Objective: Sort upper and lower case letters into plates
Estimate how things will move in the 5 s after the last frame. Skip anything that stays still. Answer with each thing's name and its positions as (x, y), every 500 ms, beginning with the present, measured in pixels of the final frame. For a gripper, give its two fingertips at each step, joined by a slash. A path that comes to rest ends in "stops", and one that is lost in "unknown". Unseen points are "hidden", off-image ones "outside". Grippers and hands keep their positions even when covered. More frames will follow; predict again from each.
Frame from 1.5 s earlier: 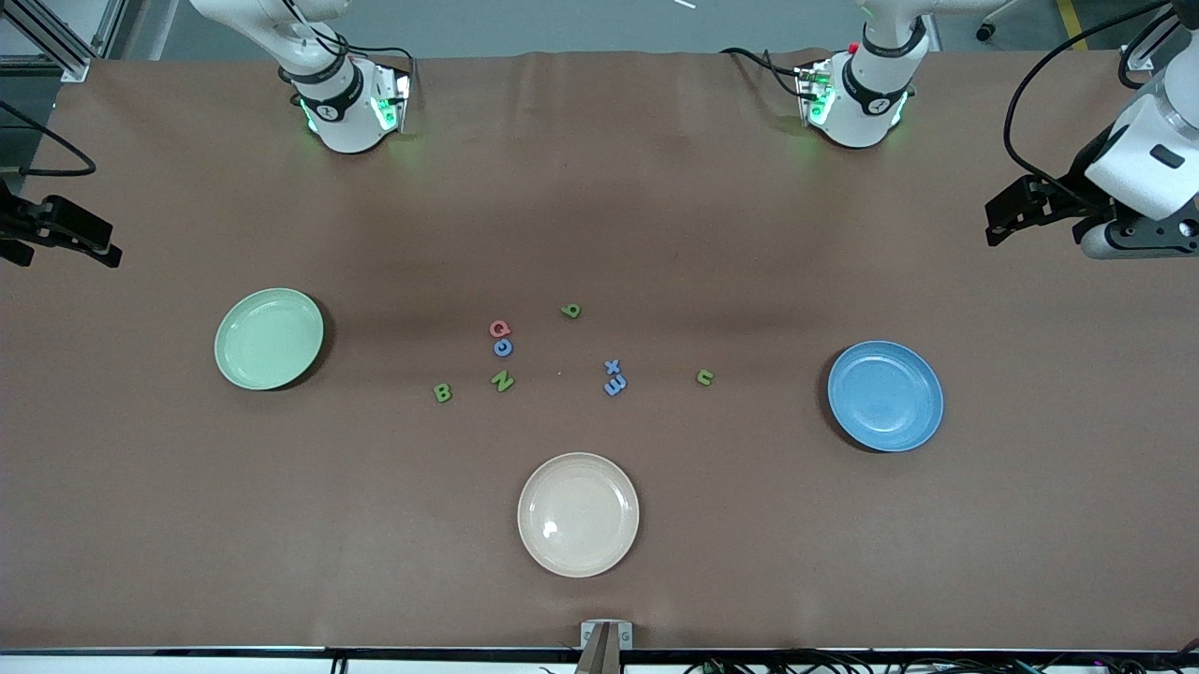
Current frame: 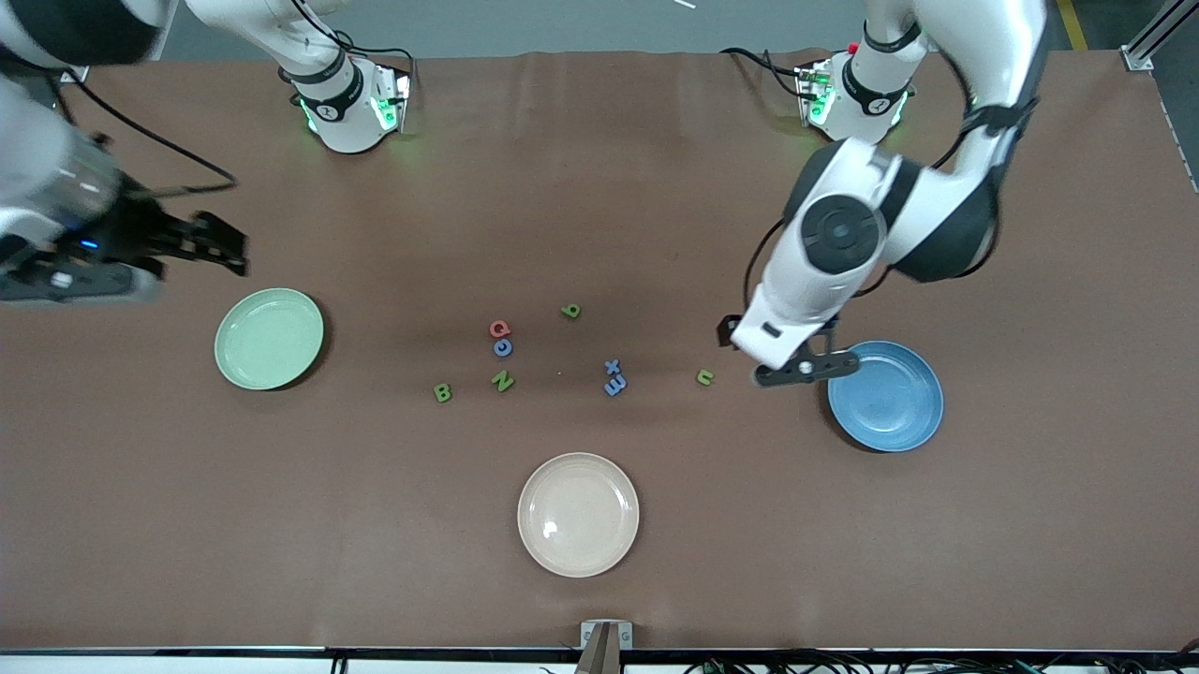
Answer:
robot's left gripper: (736, 345)/(796, 335) (675, 372)/(720, 348) (686, 384)/(708, 352) (694, 391)/(709, 360) (694, 393)/(705, 369) (710, 396)/(715, 384) (809, 400)/(816, 388) (886, 390)/(895, 379) (902, 396)/(911, 385) (899, 412)/(927, 380) (809, 410)/(841, 371)
robot's right gripper: (166, 274)/(242, 269) (331, 305)/(398, 301) (379, 347)/(437, 346) (401, 363)/(453, 364) (408, 381)/(457, 384) (401, 396)/(449, 401) (412, 396)/(456, 401) (423, 397)/(454, 400) (429, 397)/(454, 400) stops

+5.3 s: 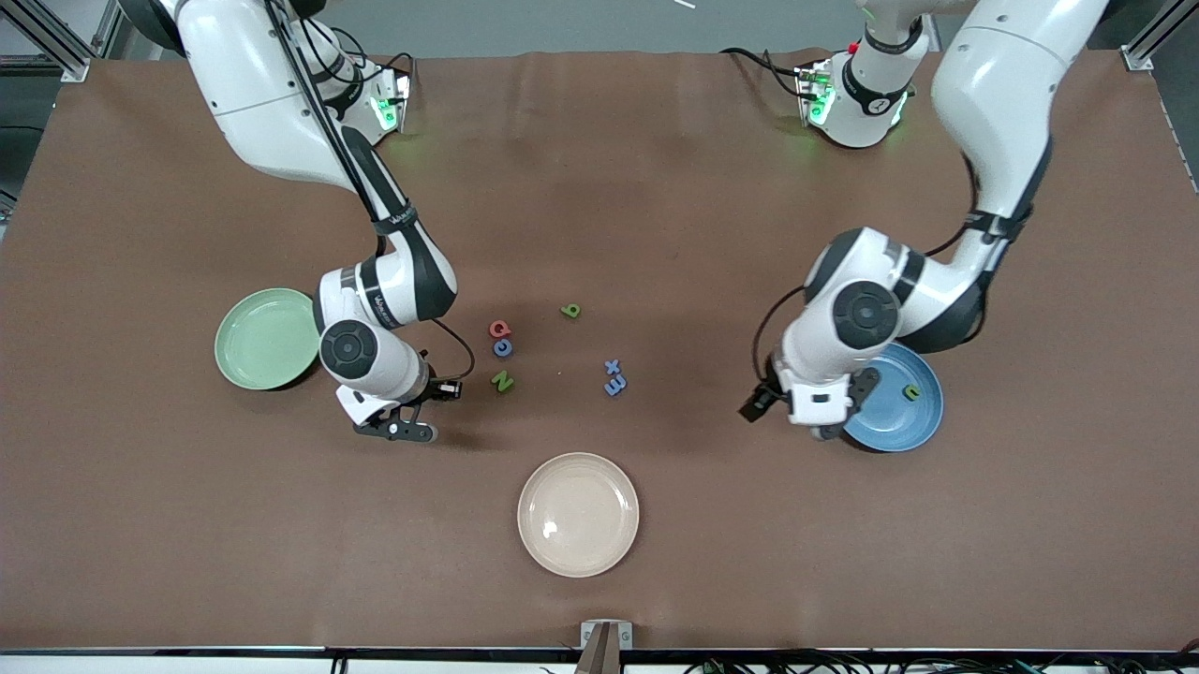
robot's left gripper: (751, 409)/(783, 371) (653, 406)/(682, 370) (612, 400)/(640, 369) (605, 392)/(631, 365) (605, 393)/(630, 368) (605, 394)/(624, 373) (625, 404)/(638, 389) (699, 410)/(712, 392) (813, 392)/(828, 375) (884, 385)/(900, 372) (885, 389)/(910, 369)
robot's right gripper: (431, 395)/(444, 396) (360, 365)/(374, 365) (285, 332)/(298, 331) (222, 335)/(234, 332) (232, 344)/(244, 342) (237, 341)/(249, 339) (228, 344)/(255, 339) (262, 339)/(305, 341) (358, 356)/(403, 370) (421, 380)/(465, 400) (460, 385)/(503, 407)

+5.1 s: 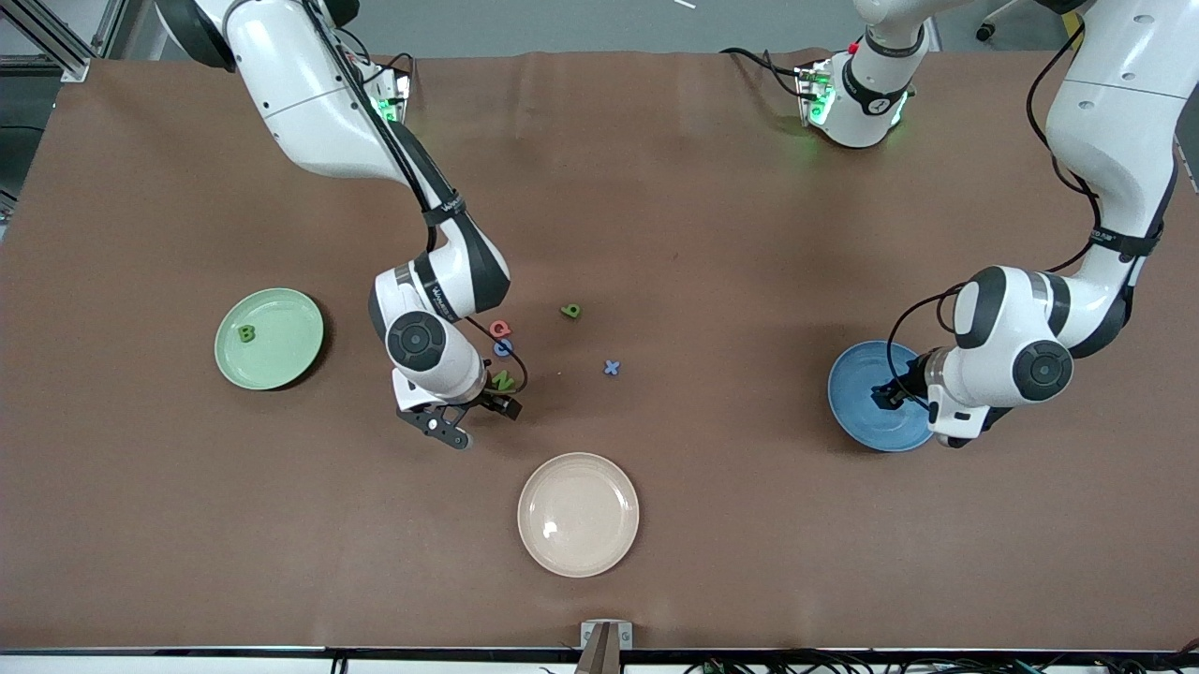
robot's left gripper: (879, 392)/(910, 368) (807, 392)/(850, 365) (676, 378)/(715, 345) (627, 388)/(657, 351) (611, 388)/(627, 359) (607, 382)/(619, 353) (607, 378)/(615, 358) (644, 390)/(649, 378) (746, 402)/(753, 389) (848, 400)/(857, 389) (869, 397)/(886, 376)
robot's right gripper: (466, 389)/(508, 411) (484, 382)/(524, 403) (485, 379)/(517, 397) (493, 384)/(509, 393) (491, 383)/(506, 391) (416, 376)/(433, 381) (306, 354)/(324, 354) (252, 338)/(269, 337) (267, 324)/(283, 323) stops

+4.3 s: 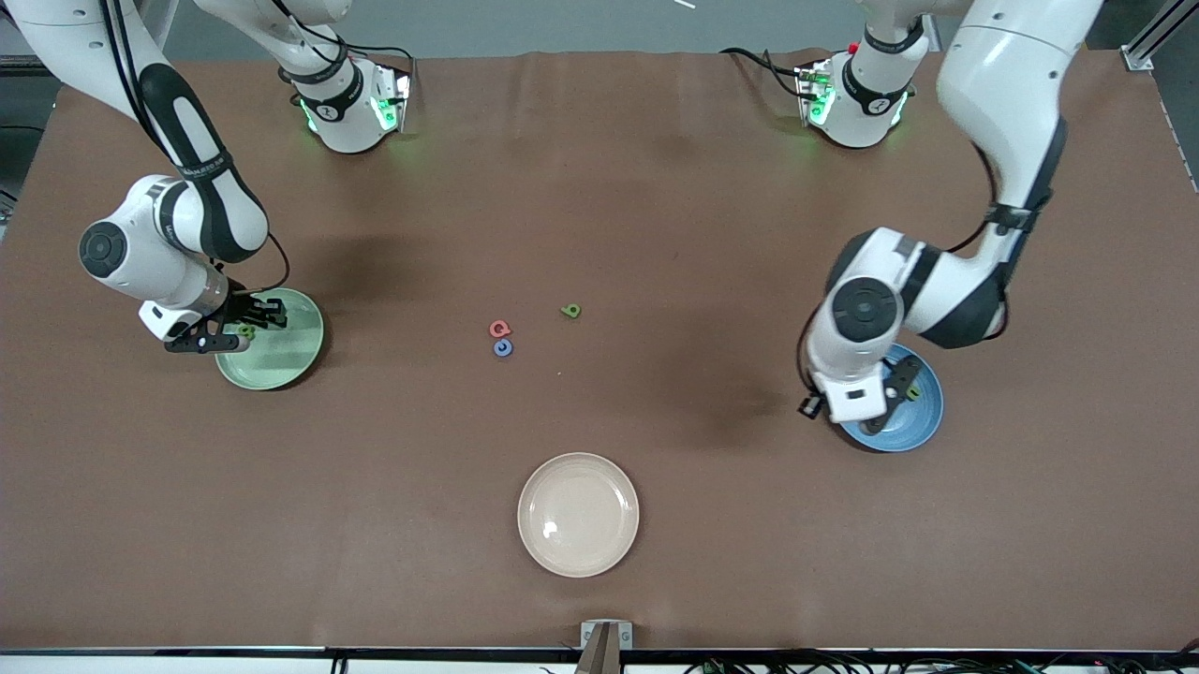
robot's left gripper: (819, 402)/(827, 389) (874, 393)/(883, 381) (827, 397)/(861, 363) (690, 373)/(722, 335) (592, 361)/(614, 320) (570, 333)/(589, 293) (565, 324)/(579, 289) (568, 315)/(574, 300) (583, 335)/(589, 321) (648, 367)/(654, 351) (741, 381)/(749, 366)
robot's right gripper: (267, 324)/(283, 323) (269, 322)/(285, 321) (261, 316)/(300, 313) (299, 308)/(349, 311) (396, 332)/(446, 339) (454, 347)/(500, 356) (478, 348)/(523, 358) (484, 351)/(519, 358) (490, 352)/(512, 357) (492, 353)/(508, 356) (432, 356)/(449, 359)

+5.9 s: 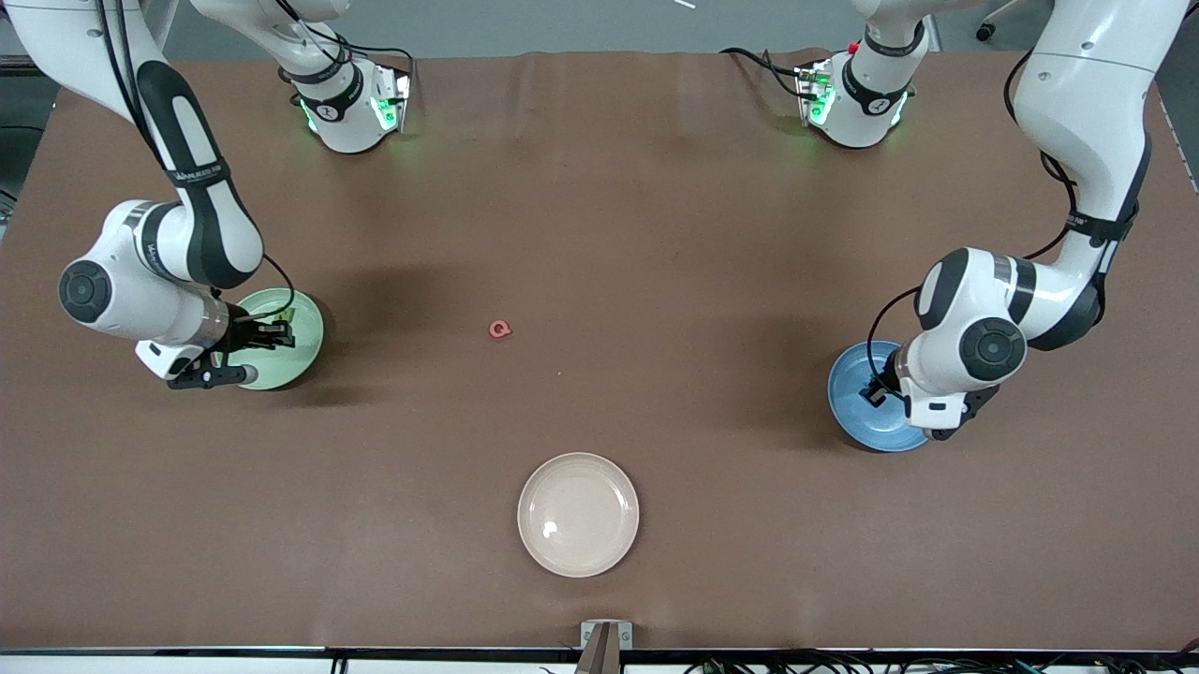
robot's left gripper: (876, 385)/(888, 373) (876, 401)/(893, 386) (903, 412)/(947, 379) (981, 415)/(1037, 380) (1038, 380)/(1111, 356) (1077, 330)/(1158, 310) (1106, 253)/(1189, 239) (1063, 243)/(1141, 234) (1039, 238)/(1116, 232) stops
robot's right gripper: (275, 345)/(291, 343) (281, 337)/(298, 335) (283, 337)/(299, 335) (285, 340)/(301, 338) (271, 338)/(310, 332) (291, 326)/(339, 324) (381, 321)/(431, 326) (443, 329)/(489, 338) (465, 326)/(509, 339) (472, 320)/(514, 335) (478, 323)/(510, 334)

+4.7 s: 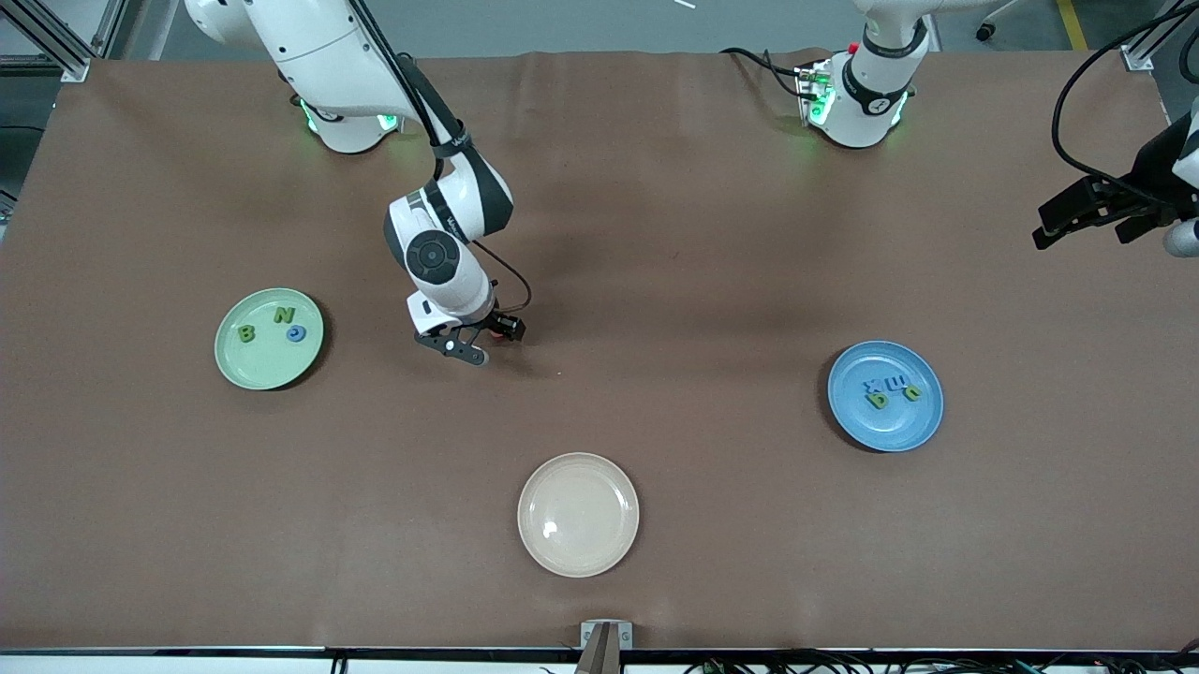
red letter Q: hidden hidden hidden (498, 330) hidden hidden (229, 361) (252, 360) (266, 359) stops
robot's right gripper: (474, 321)/(513, 335) (481, 323)/(510, 334) (488, 325)/(510, 332) (490, 326)/(509, 332) (451, 323)/(472, 328) (306, 344)/(330, 344) (221, 362)/(244, 357) (247, 363)/(269, 358) (253, 361)/(275, 355) (230, 367)/(278, 354) (159, 335)/(218, 329)

